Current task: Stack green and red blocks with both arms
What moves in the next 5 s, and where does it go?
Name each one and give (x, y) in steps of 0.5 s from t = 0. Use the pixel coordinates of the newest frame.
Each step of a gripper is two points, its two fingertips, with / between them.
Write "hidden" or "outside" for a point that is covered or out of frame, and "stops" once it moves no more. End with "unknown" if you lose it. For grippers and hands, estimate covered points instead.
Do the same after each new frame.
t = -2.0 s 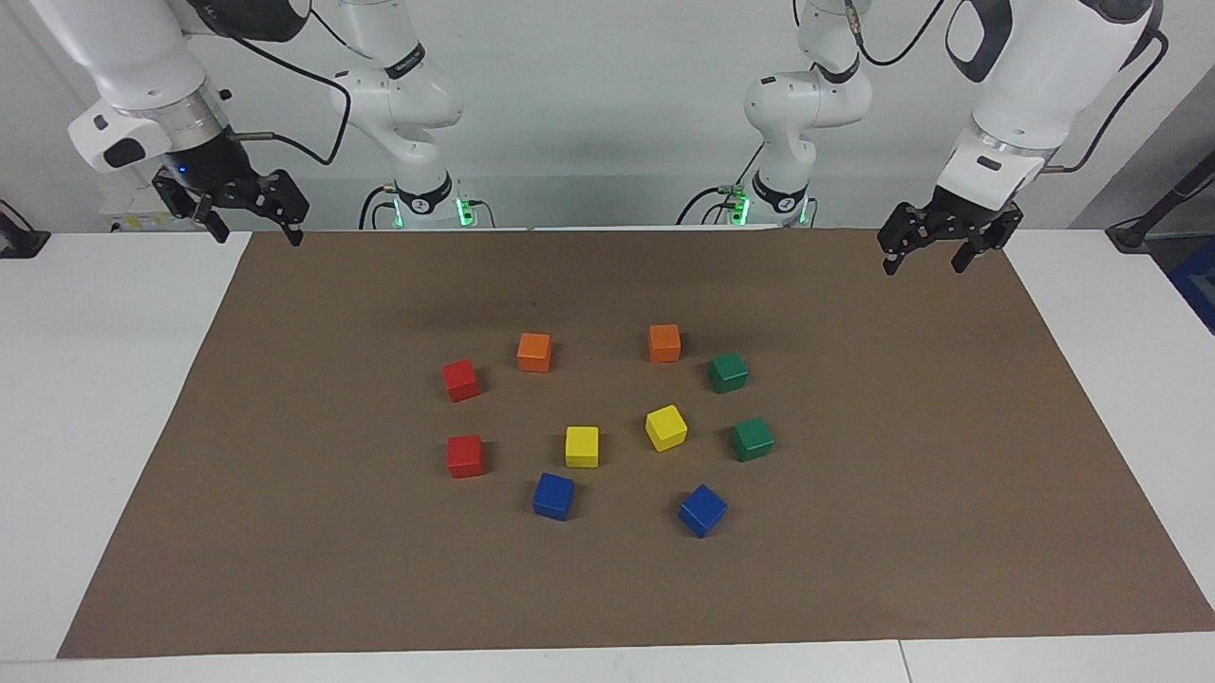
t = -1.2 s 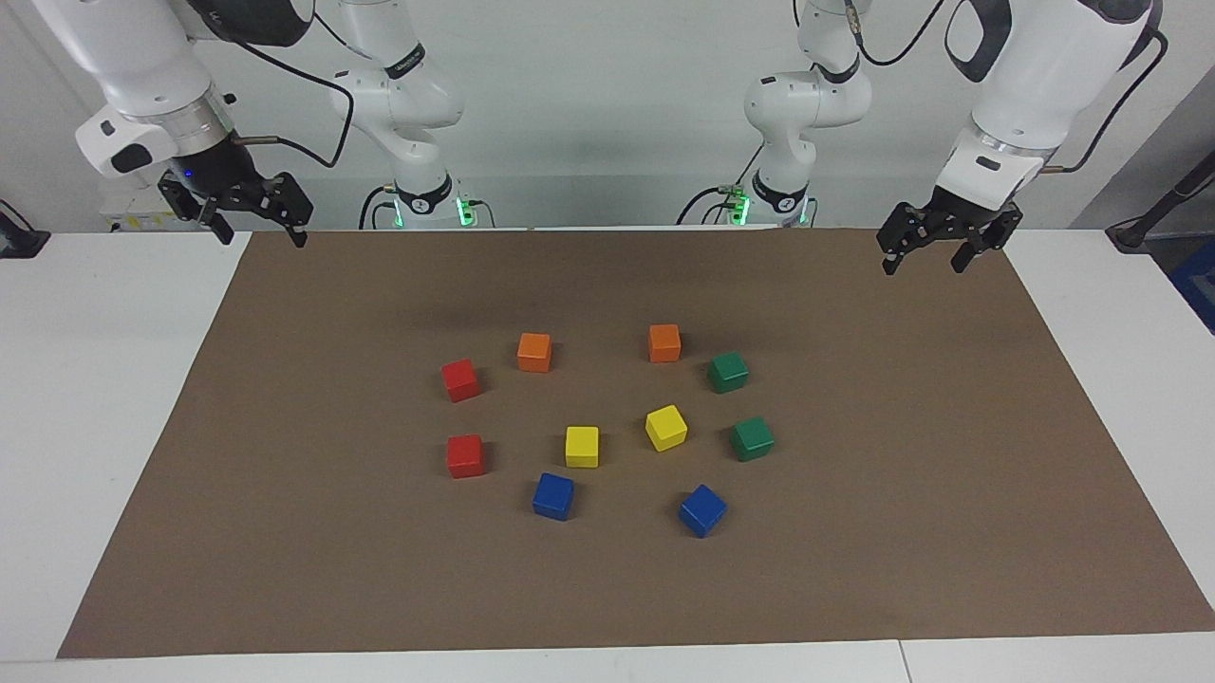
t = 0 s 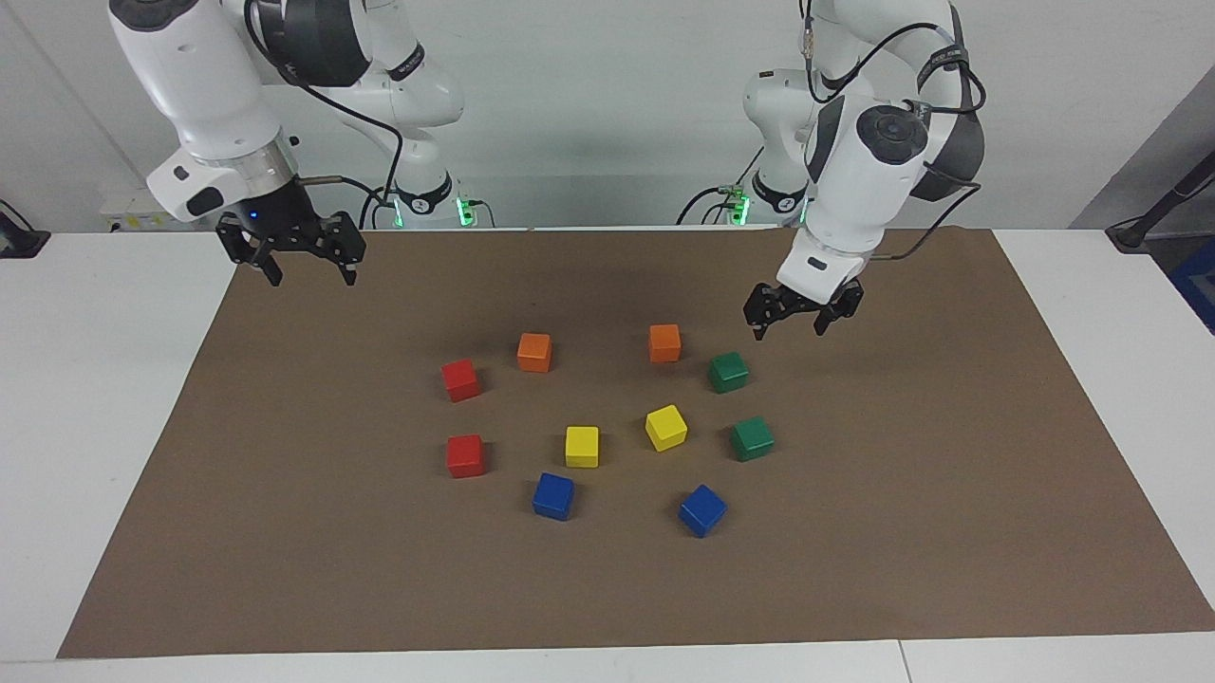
red block: (459, 379) (459, 379) (459, 379) (459, 379) (459, 379) (459, 381) (459, 381) (461, 381) (420, 381) (345, 396) (344, 403)
green block: (727, 372) (727, 372) (727, 372) (727, 372) (727, 372) (727, 372) (742, 373) (870, 377) (895, 390) stops
robot's left gripper: (765, 335)/(820, 330) (721, 347)/(775, 339) (717, 360)/(767, 350) (711, 369)/(758, 357) (710, 373)/(755, 359) (707, 379)/(750, 363) (719, 380)/(745, 371) (844, 378)/(873, 374) (881, 389)/(910, 386) (884, 399)/(912, 395) (881, 399)/(909, 396)
robot's right gripper: (281, 282)/(350, 282) (361, 339)/(424, 338) (405, 354)/(463, 356) (427, 385)/(483, 379) (430, 389)/(484, 380) (432, 382)/(484, 373) (436, 383)/(487, 375) (439, 387)/(485, 379) (405, 383)/(437, 381) (327, 396)/(360, 395) (337, 407)/(368, 407)

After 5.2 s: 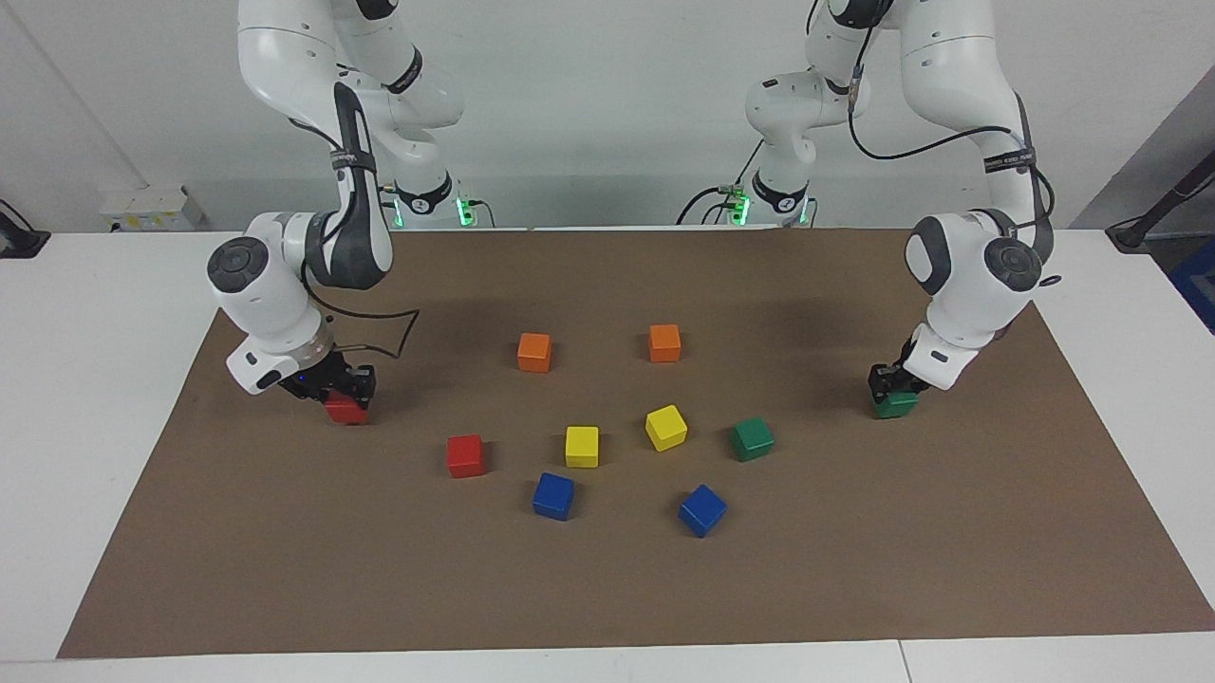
red block: (465, 455) (465, 455) (465, 455) (465, 455) (465, 455) (465, 455) (465, 456) (465, 458) (465, 459) (462, 459) (432, 447)
green block: (752, 438) (752, 438) (752, 438) (752, 438) (752, 438) (752, 438) (752, 438) (774, 424) (864, 384) (912, 378) (914, 381)
robot's left gripper: (881, 399)/(908, 395) (877, 401)/(905, 397) (881, 404)/(931, 396) (751, 424)/(801, 409) (739, 446)/(788, 430) (736, 452)/(783, 435) (732, 451)/(773, 434) (744, 440)/(770, 428) (845, 387)/(875, 379) (896, 382)/(926, 378) (892, 386)/(922, 383)
robot's right gripper: (332, 406)/(362, 405) (332, 403)/(362, 403) (331, 405)/(361, 405) (308, 409)/(362, 408) (348, 413)/(412, 405) (411, 448)/(471, 439) (440, 460)/(500, 451) (436, 471)/(494, 464) (440, 476)/(496, 469) (448, 477)/(482, 473) (428, 465)/(461, 463)

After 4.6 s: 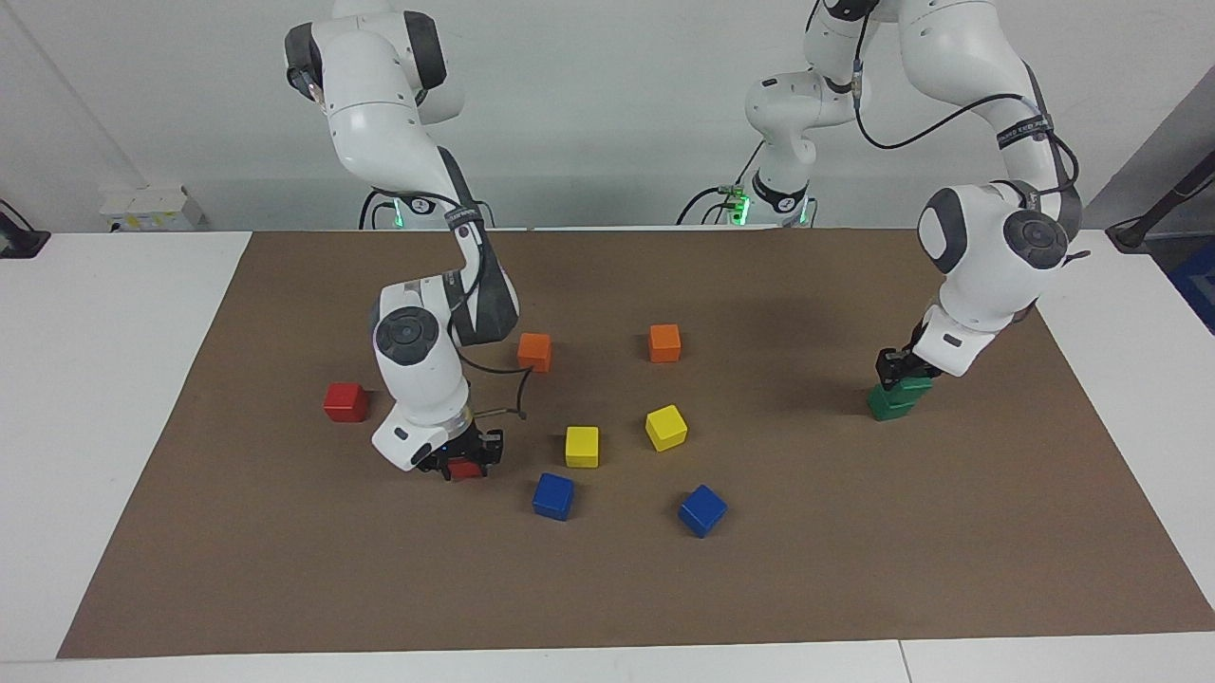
red block: (461, 459) (424, 444) (346, 424) (312, 409) (328, 402) (334, 397) (334, 391) stops
robot's left gripper: (892, 385)/(921, 381) (896, 385)/(925, 382) (893, 385)/(921, 381) (891, 385)/(918, 380) (890, 385)/(917, 380) (888, 386)/(916, 381) (881, 385)/(925, 377) (892, 373)/(941, 364) (932, 291)/(988, 282) (921, 260)/(980, 252) (910, 266)/(970, 259)
robot's right gripper: (449, 476)/(481, 473) (410, 461)/(444, 459) (312, 438)/(347, 438) (304, 422)/(337, 422) (321, 418)/(353, 419) (321, 413)/(353, 414) (321, 404)/(353, 404) stops

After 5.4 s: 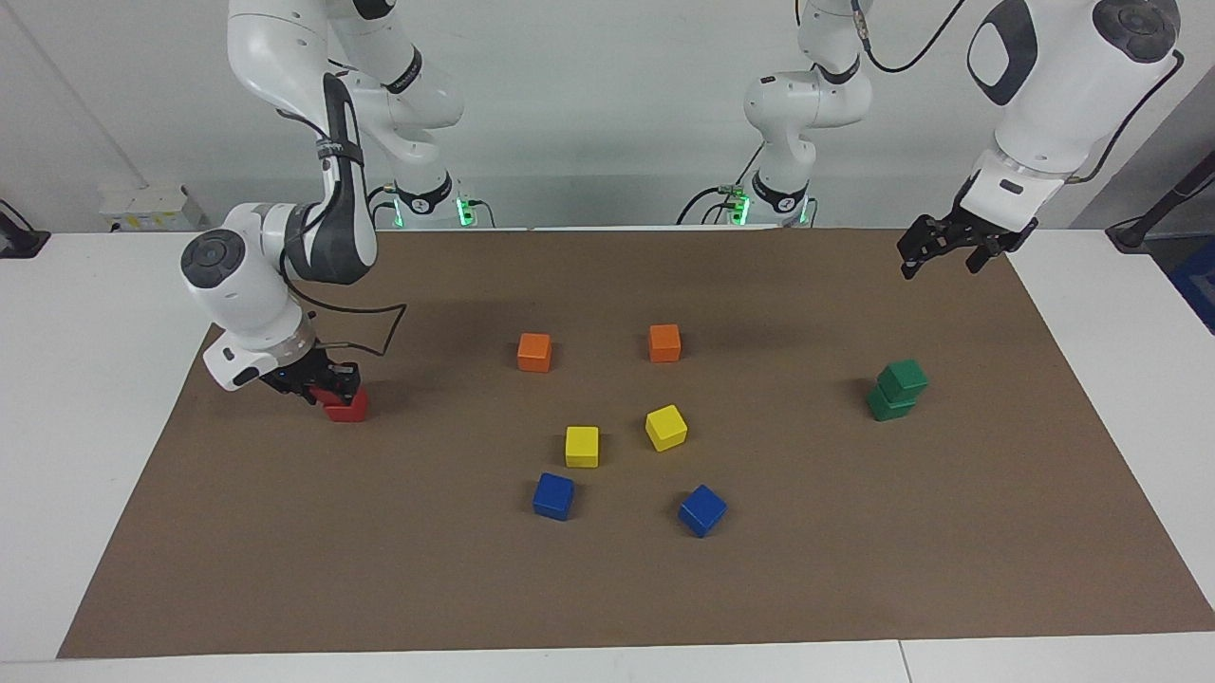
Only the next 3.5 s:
robot's right gripper: (315, 401)/(346, 402) (315, 402)/(346, 403) (305, 400)/(353, 402) (295, 401)/(350, 403) (259, 339)/(327, 339) (247, 264)/(318, 264) (249, 258)/(319, 258) (240, 253)/(309, 254)

